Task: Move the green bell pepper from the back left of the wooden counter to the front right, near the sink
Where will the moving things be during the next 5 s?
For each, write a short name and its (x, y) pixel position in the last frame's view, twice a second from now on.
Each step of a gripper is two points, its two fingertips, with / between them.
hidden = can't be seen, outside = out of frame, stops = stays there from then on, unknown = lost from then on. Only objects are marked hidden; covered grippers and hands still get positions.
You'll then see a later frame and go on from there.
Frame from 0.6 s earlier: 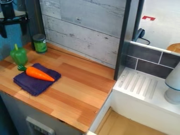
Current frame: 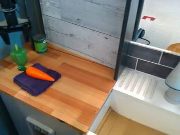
green bell pepper: (19, 56) (19, 56) (19, 56) (18, 56) (16, 57) (23, 55) (35, 52) (53, 59) (66, 73) (78, 87) (81, 94)
black robot gripper: (8, 44)/(27, 41) (6, 47)/(25, 44) (4, 49)/(22, 46) (8, 50)/(20, 49) (11, 52)/(17, 51) (20, 51)/(23, 50) (31, 48)/(34, 47) (49, 55)/(52, 55) (62, 70)/(66, 69) (74, 85)/(78, 84) (78, 92)/(81, 90)

